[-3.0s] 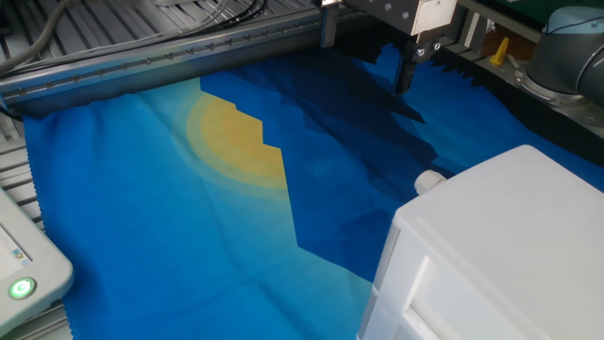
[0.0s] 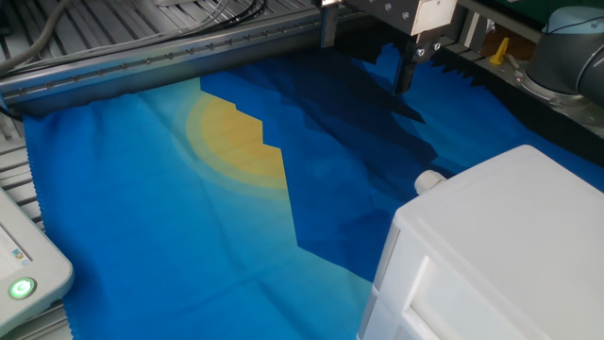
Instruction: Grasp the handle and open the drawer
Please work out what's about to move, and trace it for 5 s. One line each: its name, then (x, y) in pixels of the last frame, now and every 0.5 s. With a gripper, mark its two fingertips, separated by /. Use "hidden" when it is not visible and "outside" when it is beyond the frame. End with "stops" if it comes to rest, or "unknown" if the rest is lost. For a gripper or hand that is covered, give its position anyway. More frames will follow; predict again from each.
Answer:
gripper: (397, 93)/(330, 51) (397, 93)/(330, 51) (397, 93)/(330, 51) (360, 75)/(356, 73) (352, 84)/(347, 81) (354, 89)/(349, 86) (356, 92)/(351, 89) (355, 93)/(350, 90) (339, 82)/(334, 79) (362, 95)/(355, 94) (387, 96)/(380, 94)

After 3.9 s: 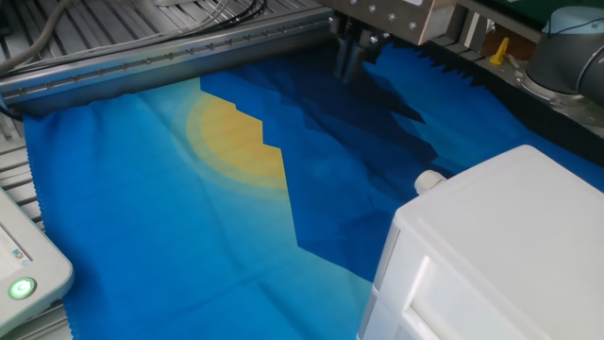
gripper: (348, 85)/(343, 82) (353, 90)/(346, 88) (383, 97)/(376, 95) (391, 91)/(384, 90) (387, 103)/(381, 102) (399, 115)/(393, 114) (418, 108)/(412, 108) (426, 108)/(421, 109) (446, 114)/(441, 116) (439, 106)/(434, 107) (442, 105)/(436, 106)

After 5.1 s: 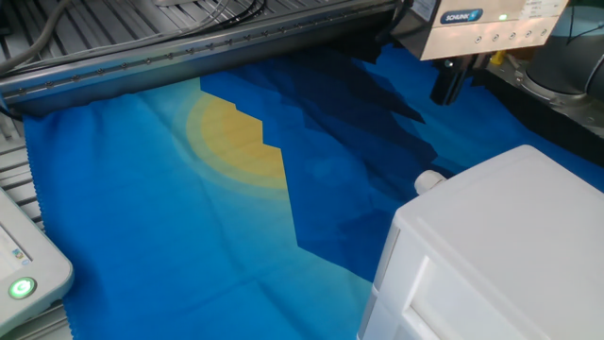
gripper: (442, 105)/(436, 106) (436, 104)/(431, 105) (437, 110)/(431, 111) (438, 112)/(433, 113) (437, 111)/(431, 112) (441, 107)/(436, 108) (449, 107)/(443, 109) (450, 114)/(444, 115) (430, 131)/(424, 133) (398, 136)/(393, 138) (376, 157)/(371, 159)

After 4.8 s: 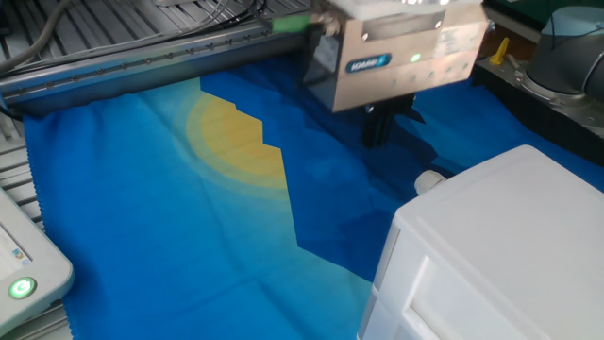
gripper: (379, 149)/(373, 150) (382, 166)/(376, 168) (398, 164)/(393, 166) (392, 163)/(387, 165) (396, 173)/(390, 175) (404, 180)/(398, 182) (406, 179)/(401, 181) (406, 182)/(401, 184) (392, 166)/(386, 168) (388, 160)/(382, 162) (385, 159)/(380, 161)

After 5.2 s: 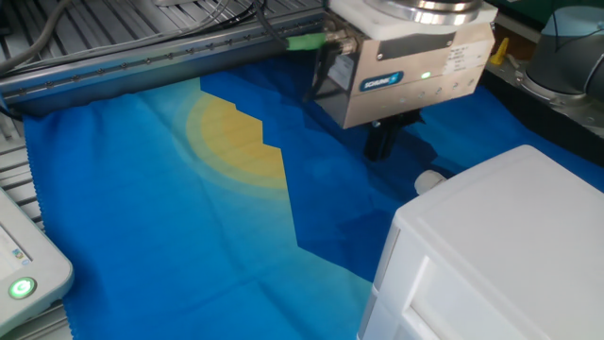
gripper: (382, 160)/(377, 162) (364, 172)/(358, 175) (376, 177)/(370, 179) (388, 183)/(382, 186) (393, 184)/(387, 187) (409, 173)/(404, 176) (415, 177)/(405, 182) (423, 171)/(389, 188) (448, 170)/(395, 196) (459, 169)/(405, 194) (457, 171)/(405, 197)

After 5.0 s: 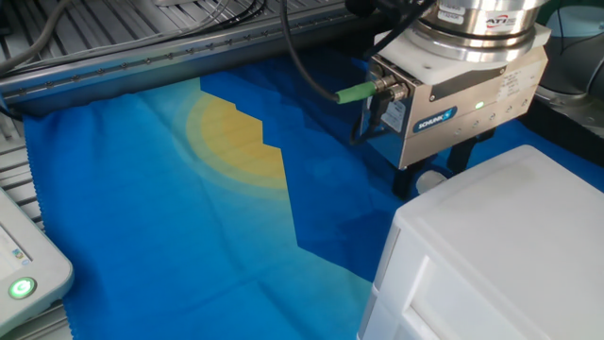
gripper: (457, 172)/(405, 198) (459, 172)/(408, 198) (456, 170)/(404, 195) (455, 178)/(404, 203) (457, 182)/(406, 207) (462, 185)/(411, 210) (455, 190)/(420, 206) (445, 194)/(428, 202) (437, 202)/(432, 205) stops

